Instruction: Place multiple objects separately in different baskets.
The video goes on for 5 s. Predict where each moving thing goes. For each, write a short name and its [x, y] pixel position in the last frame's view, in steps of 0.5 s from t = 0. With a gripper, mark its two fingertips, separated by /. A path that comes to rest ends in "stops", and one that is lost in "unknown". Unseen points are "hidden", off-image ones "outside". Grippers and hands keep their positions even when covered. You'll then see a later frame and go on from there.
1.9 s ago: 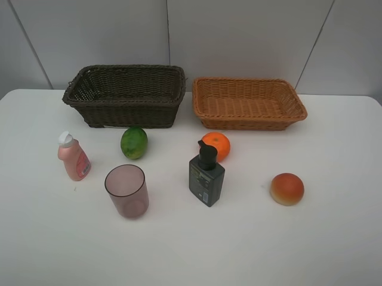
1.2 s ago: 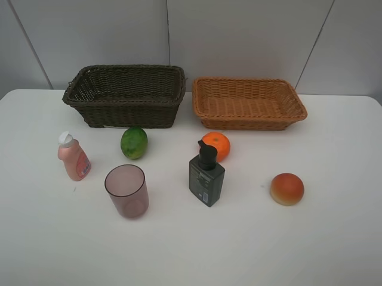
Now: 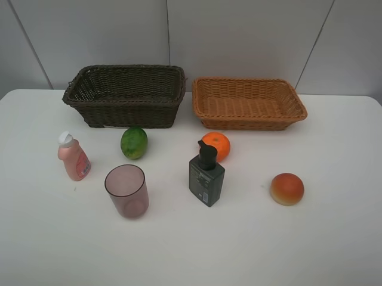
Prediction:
black robot gripper: outside outside outside outside outside outside [282, 185]/[323, 171] [278, 187]/[317, 173] [273, 190]/[311, 175] [272, 191]/[310, 176] [271, 192]/[309, 178]

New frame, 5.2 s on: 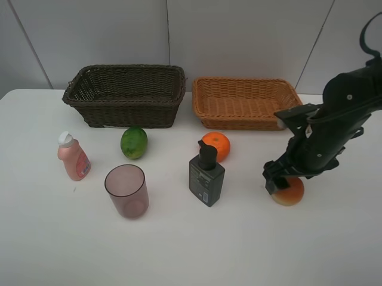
round reddish bread bun: [287, 189] [287, 189] [287, 189] [287, 189] [287, 189] [287, 190] [287, 190] [288, 186] [289, 153] [281, 90] [288, 73]
black robot gripper: [270, 193]/[309, 178] [270, 196]/[307, 180] [269, 196]/[306, 180] [269, 203]/[304, 186] [270, 204]/[302, 188] [272, 203]/[299, 188] [273, 202]/[298, 188] [274, 198]/[300, 184] [273, 164]/[301, 152] [265, 99]/[294, 88] [273, 81]/[300, 71]

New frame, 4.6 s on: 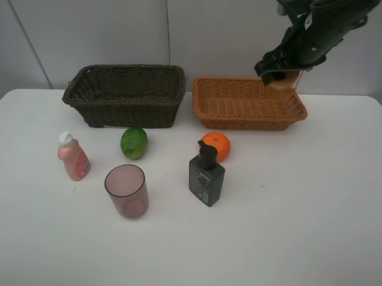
round reddish bread bun: [283, 74] [290, 72] [276, 80] [273, 85] [267, 99] [268, 96] [275, 92] stops
black robot gripper: [266, 83]/[295, 73] [276, 81]/[302, 70] [263, 90]/[287, 80] [260, 94]/[285, 84] [256, 97]/[290, 86] [256, 97]/[290, 86] [258, 99]/[291, 89] [254, 97]/[287, 88] [233, 96]/[268, 83] [216, 97]/[253, 85] [205, 111]/[243, 101]

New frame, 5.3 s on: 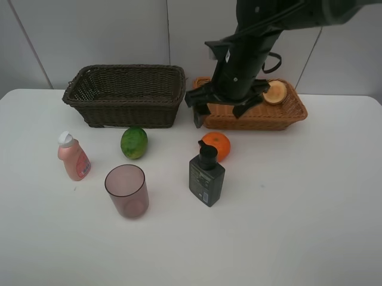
black robot gripper: [198, 127]/[236, 117] [197, 135]/[234, 127] [196, 141]/[233, 133] [197, 144]/[233, 135] [197, 150]/[232, 140] [197, 150]/[232, 141] [199, 153]/[231, 144] [200, 153]/[230, 144] [200, 153]/[230, 144] [201, 151]/[231, 142] [201, 147]/[232, 138]

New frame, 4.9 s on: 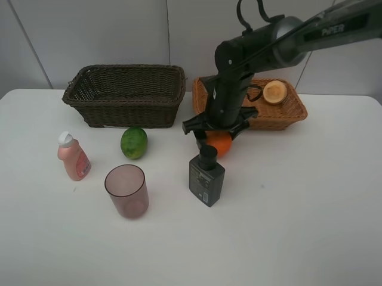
orange fruit: [217, 142] [218, 137] [221, 123] [223, 107] [227, 89] [241, 85] [241, 87] [242, 92] [252, 98] [264, 104] [263, 104]
black robot gripper: [201, 148]/[232, 139] [202, 143]/[233, 134] [203, 129]/[236, 120] [206, 112]/[239, 102] [209, 93]/[244, 83] [225, 89]/[255, 80] [226, 93]/[254, 84] [228, 99]/[255, 88] [230, 100]/[259, 89] [230, 101]/[262, 89] [225, 99]/[258, 83]

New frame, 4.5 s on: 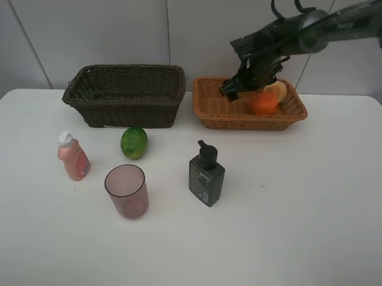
black robot gripper: [230, 101]/[263, 89] [225, 99]/[258, 84] [219, 97]/[253, 79] [214, 94]/[248, 73] [197, 102]/[232, 80] [187, 99]/[229, 82] [179, 121]/[225, 106] [169, 137]/[212, 116] [184, 156]/[225, 132] [191, 170]/[229, 144] [190, 177]/[228, 150]

